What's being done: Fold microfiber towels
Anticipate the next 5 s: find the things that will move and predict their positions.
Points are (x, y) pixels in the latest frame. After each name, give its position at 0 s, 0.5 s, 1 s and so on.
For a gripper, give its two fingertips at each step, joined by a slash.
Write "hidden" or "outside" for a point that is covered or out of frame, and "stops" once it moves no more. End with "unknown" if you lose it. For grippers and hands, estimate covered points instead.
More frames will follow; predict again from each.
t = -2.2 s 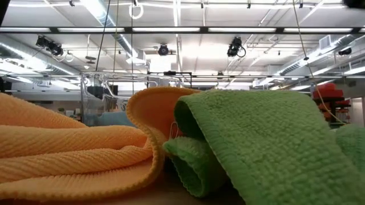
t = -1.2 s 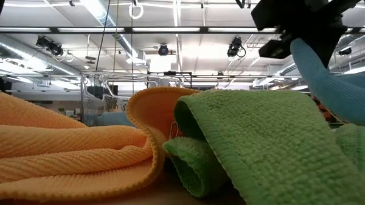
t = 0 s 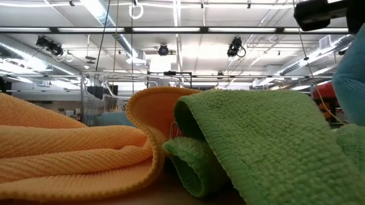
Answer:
blue microfiber towel: (355, 91) (357, 97) (360, 102) (362, 106) (362, 106) (360, 105) (360, 105) (361, 106) (360, 108) (358, 109) hidden
robot's right gripper: outside outside outside outside outside outside outside outside/(350, 103) outside/(348, 129) outside/(353, 132) outside

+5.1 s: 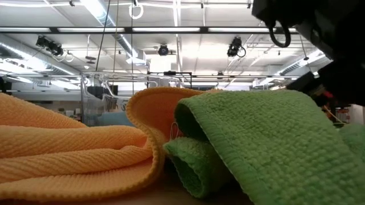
green microfiber towel: (270, 145) (270, 145) (270, 145) (271, 145) (275, 144) (277, 143) (277, 143) (277, 143) (278, 143) stops

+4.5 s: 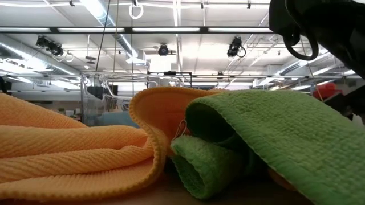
blue microfiber towel: hidden hidden (343, 37) (297, 21) (259, 9) hidden hidden (281, 2) hidden hidden hidden

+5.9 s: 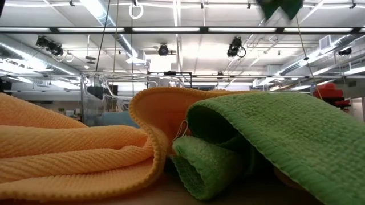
blue microfiber towel: (279, 3) (222, 15) (181, 30) (188, 49) (164, 48) (137, 68) (125, 86) (122, 97) (120, 101) (117, 102) (115, 104)
clear plastic bin: (132, 107) (132, 107) (132, 107) (132, 107) (132, 107) (132, 107) (132, 107) (132, 107) (130, 107) (126, 107) (123, 106)
robot's left gripper: outside (192, 3)/(194, 2) (177, 12)/(179, 11) (199, 41)/(201, 40) (167, 39)/(169, 37) (142, 59)/(143, 57) (140, 79)/(141, 78) (135, 88)/(136, 86) (135, 99)/(137, 97) (131, 105)/(139, 97) (129, 104)/(147, 86)

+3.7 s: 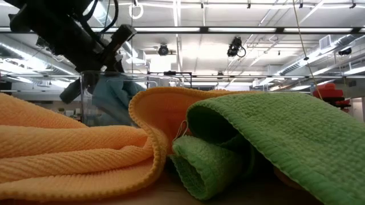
blue microfiber towel: (121, 100) (119, 102) (117, 103) (116, 104) (115, 109) (115, 113) (115, 115) (114, 118) stops
robot's left gripper: (135, 96)/(136, 94) (133, 101)/(136, 99) (130, 106)/(143, 93) (130, 102)/(147, 85) (127, 91)/(146, 78) (135, 72)/(151, 62) (139, 103)/(153, 97) (121, 122)/(133, 120) (149, 97)/(159, 94) (150, 126)/(160, 125) (161, 82)/(170, 75)

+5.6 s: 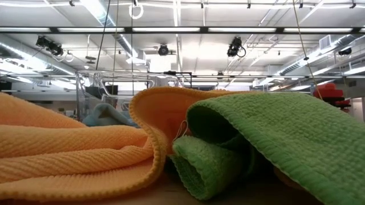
robot's left gripper: outside outside outside outside (163, 4)/outside (158, 9)/(163, 4) (154, 21)/(160, 20) (158, 25)/(164, 22) (158, 26)/(163, 23) stops
robot's right gripper: outside outside outside outside (233, 17)/(239, 20) (224, 42)/(228, 44) (217, 72)/(219, 74) (216, 98)/(218, 101) (235, 102)/(239, 105) (247, 114)/(252, 120) (246, 118)/(251, 121)

